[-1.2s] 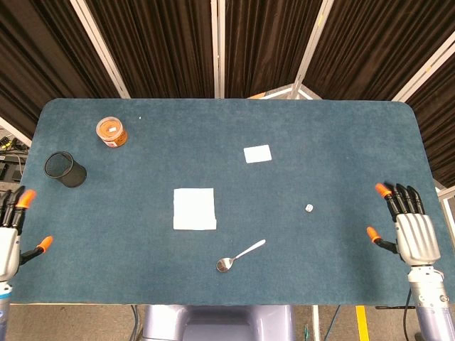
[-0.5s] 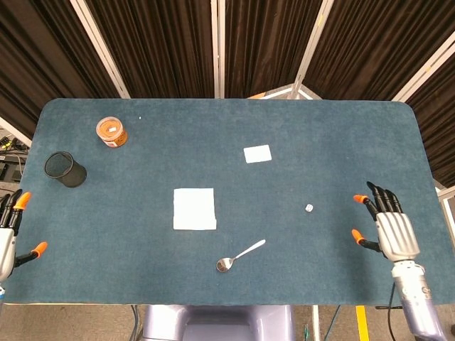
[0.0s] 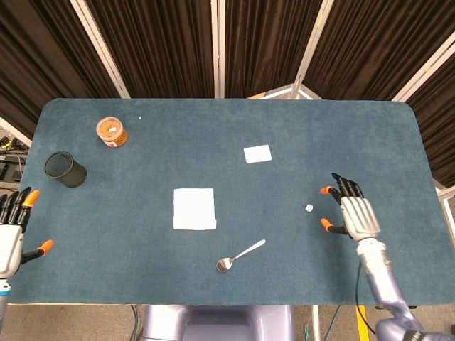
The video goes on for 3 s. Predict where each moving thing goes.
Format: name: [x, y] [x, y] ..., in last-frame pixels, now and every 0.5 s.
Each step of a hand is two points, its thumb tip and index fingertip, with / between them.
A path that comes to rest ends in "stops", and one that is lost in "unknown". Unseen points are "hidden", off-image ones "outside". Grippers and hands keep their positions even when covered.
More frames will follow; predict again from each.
small white die: [309, 208] [309, 208] [309, 208] [309, 208] [309, 208] [309, 201] [311, 197]
left robot hand: [51, 242]/[37, 192] [53, 242]/[40, 192] [53, 243]/[40, 193] stops
right robot hand: [323, 220]/[321, 191] [307, 218]/[307, 194] [304, 217]/[305, 198] [307, 214]/[309, 202] [306, 212]/[308, 203] [306, 205]/[307, 197] [313, 199]/[314, 185]

